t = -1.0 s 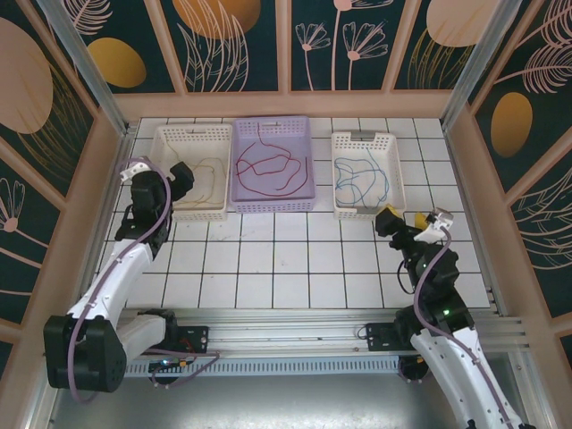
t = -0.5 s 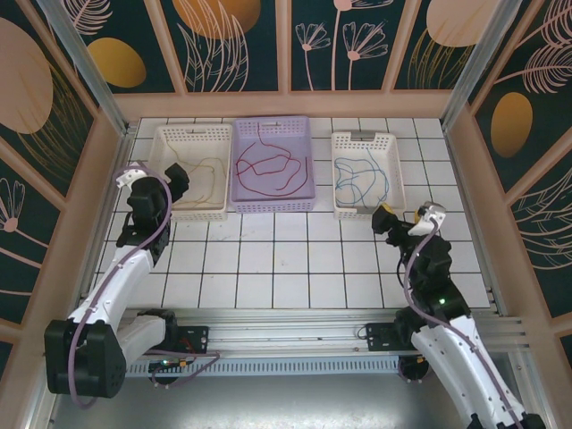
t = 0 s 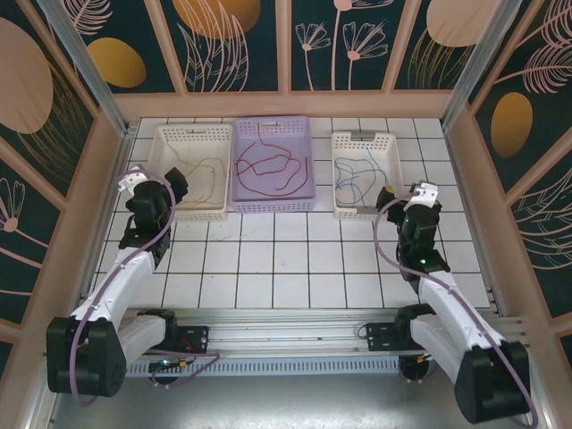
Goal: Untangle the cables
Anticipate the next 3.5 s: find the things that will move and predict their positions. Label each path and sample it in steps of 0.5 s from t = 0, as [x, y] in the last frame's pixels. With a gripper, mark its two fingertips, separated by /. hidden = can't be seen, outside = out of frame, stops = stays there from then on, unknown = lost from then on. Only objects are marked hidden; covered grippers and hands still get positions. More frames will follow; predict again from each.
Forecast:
robot's left gripper: [143, 191]/[170, 173] [143, 195]/[170, 177] [145, 199]/[174, 183] [145, 205]/[175, 191] [147, 204]/[178, 194] stops

